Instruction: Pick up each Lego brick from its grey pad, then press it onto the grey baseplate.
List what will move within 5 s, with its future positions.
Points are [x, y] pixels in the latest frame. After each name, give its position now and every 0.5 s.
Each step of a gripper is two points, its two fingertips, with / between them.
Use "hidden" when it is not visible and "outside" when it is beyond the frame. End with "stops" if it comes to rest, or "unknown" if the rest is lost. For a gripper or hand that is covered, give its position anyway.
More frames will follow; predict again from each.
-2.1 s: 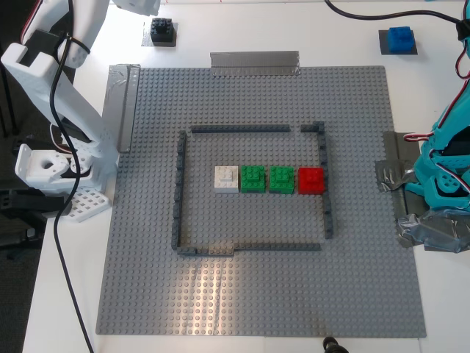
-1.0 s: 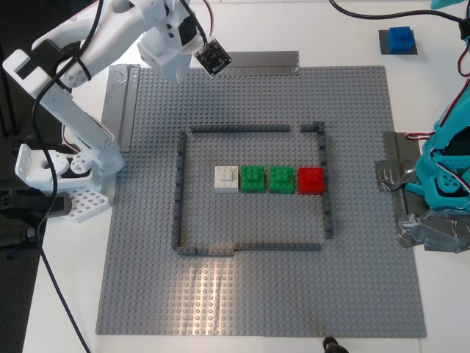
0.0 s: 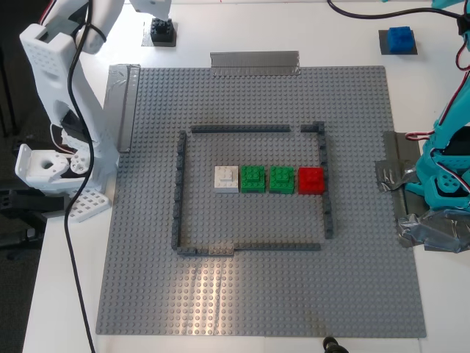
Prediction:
black Lego brick: [162, 31] [162, 31] [162, 31] [162, 31] [162, 31] [162, 31] [162, 31] [163, 31] [163, 21] [164, 30] [167, 85]
blue Lego brick: [400, 40] [400, 40] [400, 40] [400, 40] [400, 40] [400, 41] [402, 43] [407, 35] [414, 21] hidden hidden
robot's left gripper: [434, 8]/[434, 8] [429, 19]/outside [418, 32]/[414, 15] [410, 35]/[405, 18] [405, 44]/[399, 27] [405, 43]/[401, 34] [404, 43]/[403, 36] [405, 45]/[404, 40] [397, 15]/[394, 9] [330, 74]/[324, 70] [317, 159]/[309, 159]
robot's right gripper: [167, 20]/[167, 20] [151, 11]/[151, 9] [155, 31]/[157, 16] [163, 32]/[166, 17] [164, 31]/[166, 16] [161, 31]/[163, 16] [160, 34]/[162, 20] [161, 34]/[162, 28] [164, 28]/[165, 23] [165, 14]/[168, 7] [168, 73]/[174, 68]

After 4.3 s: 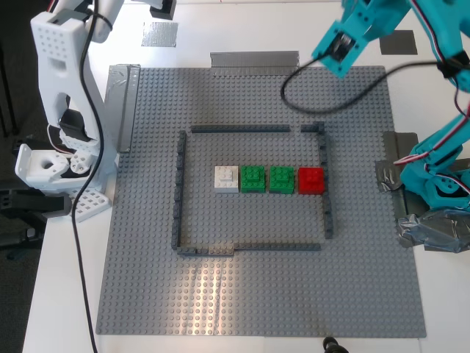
black Lego brick: [163, 7] [166, 63] [169, 119] [176, 156] [187, 165] [198, 175] [205, 180] stops
blue Lego brick: hidden hidden hidden [294, 205] [281, 207] [268, 209] [258, 210] [254, 209] [250, 209] [252, 206] [252, 204]
robot's left gripper: [351, 45]/[346, 41] [319, 126]/[312, 125] [321, 190]/[314, 191] [295, 203]/[287, 203] [272, 201]/[264, 200] [263, 201]/[256, 200] [255, 207]/[248, 206] [251, 210]/[243, 209] [249, 208]/[242, 207] [247, 202]/[240, 201] [251, 201]/[244, 201]
robot's right gripper: [162, 8]/[164, 2] [164, 45]/[169, 40] [162, 112]/[169, 109] [169, 163]/[177, 164] [186, 176]/[194, 177] [196, 179]/[203, 180] [193, 177]/[201, 178] [194, 177]/[208, 178] [194, 177]/[212, 178] [194, 156]/[203, 155] [179, 108]/[180, 108]

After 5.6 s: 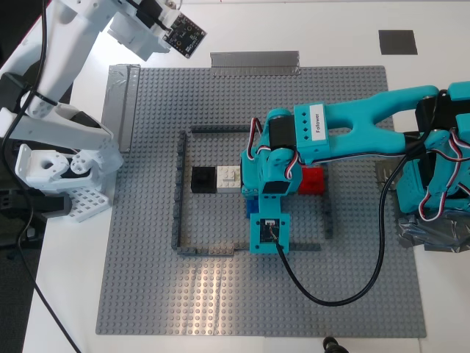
robot's left gripper: [256, 203]/[249, 203] [254, 204]/[248, 203] [252, 204]/[245, 203] [249, 200]/[242, 200] [250, 201]/[243, 200] [253, 202]/[246, 201] [254, 202]/[236, 202] [254, 202]/[235, 202] [252, 195]/[233, 193] [260, 192]/[241, 191] [260, 141]/[241, 135]
robot's right gripper: [169, 51]/[170, 50] [165, 44]/[165, 43] [168, 39]/[168, 39] [174, 41]/[175, 41] [175, 45]/[175, 44] [171, 48]/[172, 48] stops

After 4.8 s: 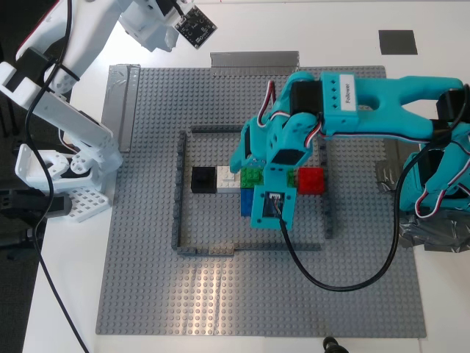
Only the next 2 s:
robot's left gripper: [254, 177]/[235, 175] [311, 36]/[298, 21] outside [427, 10]/[427, 10] [433, 2]/[433, 2]

